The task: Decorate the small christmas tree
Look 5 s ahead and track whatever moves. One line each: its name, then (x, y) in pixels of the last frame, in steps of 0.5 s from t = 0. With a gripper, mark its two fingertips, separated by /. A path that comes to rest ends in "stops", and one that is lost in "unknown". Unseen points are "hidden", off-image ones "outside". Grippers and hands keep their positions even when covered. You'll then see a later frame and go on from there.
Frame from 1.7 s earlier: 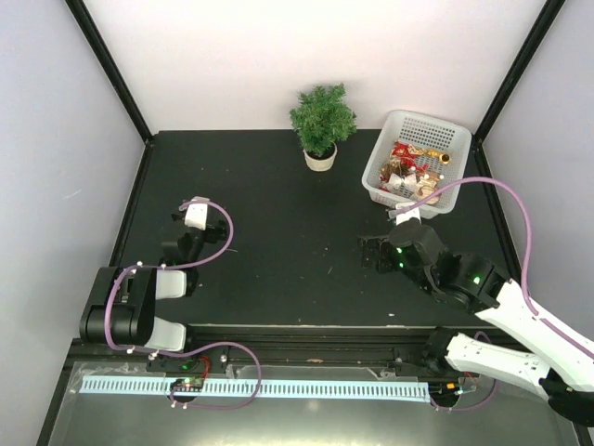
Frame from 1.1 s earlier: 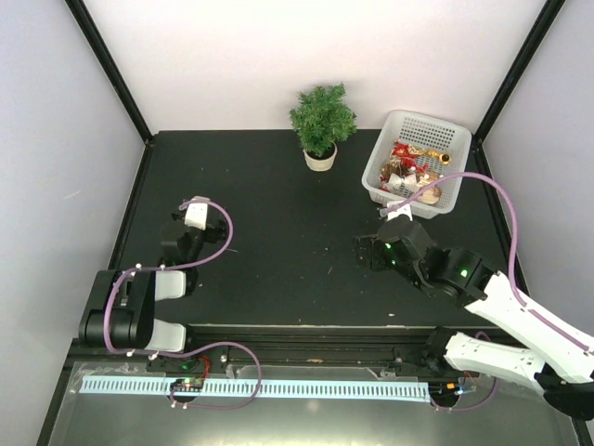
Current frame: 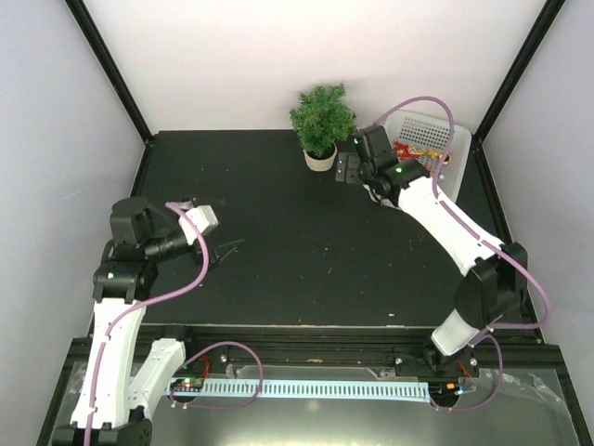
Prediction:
small potted Christmas tree: (322, 125) (322, 126) (321, 126) (320, 125) (319, 124) (320, 134) (315, 158) (312, 180) (307, 201) (303, 219) (306, 220)
robot's left gripper: (224, 203)/(242, 241) (230, 227)/(242, 268) (225, 238)/(237, 279) (222, 241)/(236, 282) (221, 243)/(235, 284) (219, 244)/(236, 285) (217, 247)/(236, 287) (217, 245)/(238, 284) stops
robot's right gripper: (342, 164)/(377, 167) (328, 119)/(353, 126) (313, 86)/(333, 95) (321, 91)/(334, 100) (325, 97)/(325, 98) (322, 112)/(323, 112) (312, 139)/(313, 138) (313, 161)/(313, 161) (313, 187)/(313, 187) (308, 197)/(308, 197) (310, 199)/(311, 199)

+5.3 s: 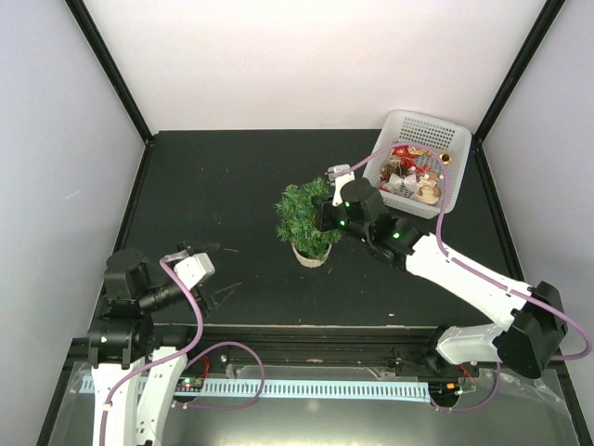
white plastic basket of ornaments: (417, 164) (417, 164) (417, 164) (417, 164) (417, 164) (417, 164) (417, 164) (417, 164) (416, 171) (413, 192) (401, 215)
robot's right gripper: (314, 199)/(314, 199) (314, 197)/(314, 197) (315, 193)/(315, 193) (314, 198)/(320, 195) (309, 204)/(335, 194) (335, 189)/(368, 184) (383, 172)/(406, 180) (389, 173)/(408, 182) (384, 188)/(404, 196) (378, 217)/(398, 226) (365, 257)/(387, 261)

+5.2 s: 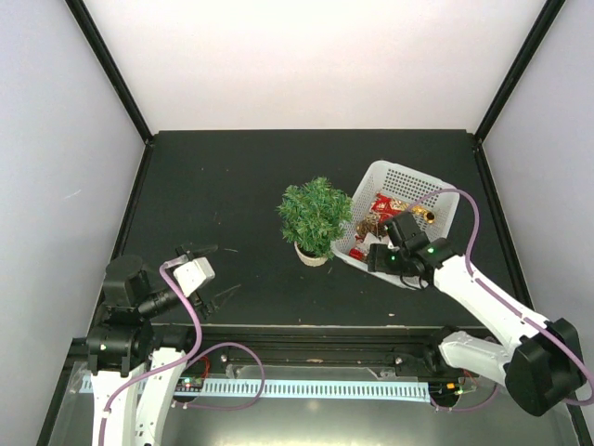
white plastic basket of ornaments: (396, 224) (394, 229) (384, 243) (379, 253) (385, 255) (403, 260) stops
white string lights with battery box: hidden hidden hidden hidden (386, 284) (404, 287) (405, 287) (405, 287) (404, 287) (403, 286) (401, 282)
robot's right gripper: (367, 260)/(390, 263) (357, 256)/(379, 259) (348, 287)/(368, 287) (366, 274)/(389, 278) (401, 262)/(426, 274) (425, 257)/(446, 270) (394, 244)/(405, 247) (378, 255)/(387, 256) (375, 254)/(383, 255) (376, 258)/(382, 258) (381, 252)/(381, 252)

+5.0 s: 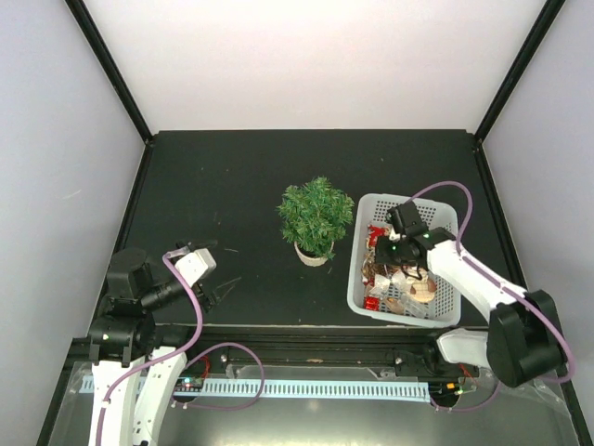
white string lights with battery box: (402, 284) (388, 255) (402, 241) (401, 232) (399, 220) (397, 195) (393, 188) (389, 181) (388, 185) (387, 192) (378, 191)
robot's left gripper: (217, 243)/(239, 279) (218, 236)/(238, 275) (218, 213)/(236, 258) (233, 215)/(244, 261) (239, 225)/(246, 270) (251, 238)/(254, 283) (285, 225)/(279, 272) (350, 237)/(334, 282) (364, 242)/(351, 284) (369, 259)/(360, 281) (354, 258)/(354, 258)
robot's right gripper: (381, 254)/(381, 254) (396, 218)/(396, 218) (412, 203)/(412, 203) (401, 204)/(401, 204) (418, 170)/(418, 170) (422, 124)/(422, 124) (422, 102)/(422, 102) (409, 93)/(409, 93) (415, 109)/(415, 109) (409, 119)/(409, 119) (411, 121)/(411, 121)

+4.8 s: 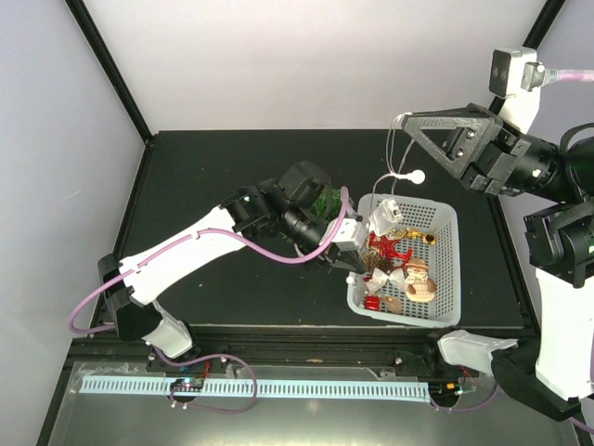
white string lights with battery box: (386, 195) (367, 185) (347, 180) (329, 175) (334, 170) (338, 166) (342, 169) (347, 181) (355, 196) (361, 216) (364, 233)
robot's left gripper: (364, 271)/(364, 271) (323, 197)/(323, 197) (284, 187)/(284, 187) (288, 174)/(288, 174) (302, 155)/(302, 155) (309, 132)/(309, 132) (307, 124)/(307, 124) (308, 129)/(308, 129) (323, 149)/(323, 149) (348, 164)/(349, 167) (347, 152)/(350, 163)
robot's right gripper: (408, 121)/(408, 121) (426, 131)/(426, 131) (415, 137)/(415, 137) (387, 150)/(387, 150) (386, 140)/(386, 140) (382, 138)/(382, 138) (384, 150)/(384, 150) (394, 172)/(394, 172) (412, 192)/(412, 192) (422, 216)/(422, 216) (419, 227)/(419, 227)

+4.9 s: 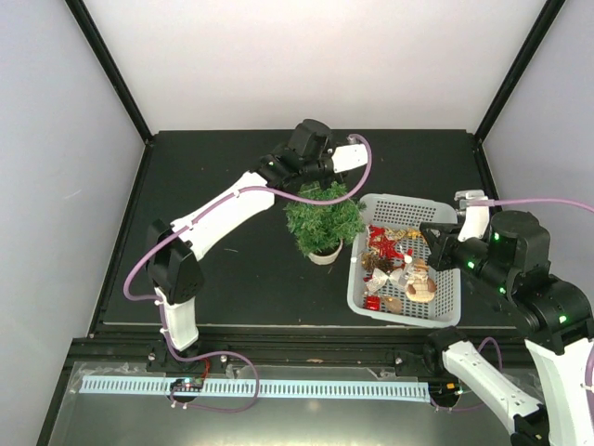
white string lights with battery box: (366, 231) (358, 241) (357, 246) (356, 251) (354, 253) (351, 255) (351, 256) (350, 256) (352, 254) (347, 248) (338, 241)
robot's left gripper: (348, 155)/(352, 165) (331, 135)/(341, 158) (317, 120)/(335, 151) (317, 114)/(337, 148) (281, 95)/(308, 127) (276, 136)/(292, 169) (295, 135)/(300, 169) (277, 156)/(288, 180) (278, 185)/(288, 208) (291, 214)/(298, 238) (291, 231)/(296, 258)
robot's right gripper: (421, 226)/(421, 226) (403, 242)/(403, 242) (389, 249)/(389, 249) (383, 248)/(383, 248) (379, 246)/(379, 246) (370, 244)/(370, 244) (369, 246)/(369, 246) (367, 247)/(367, 247) (366, 248)/(366, 248) (364, 246)/(364, 246) (354, 234)/(354, 234)

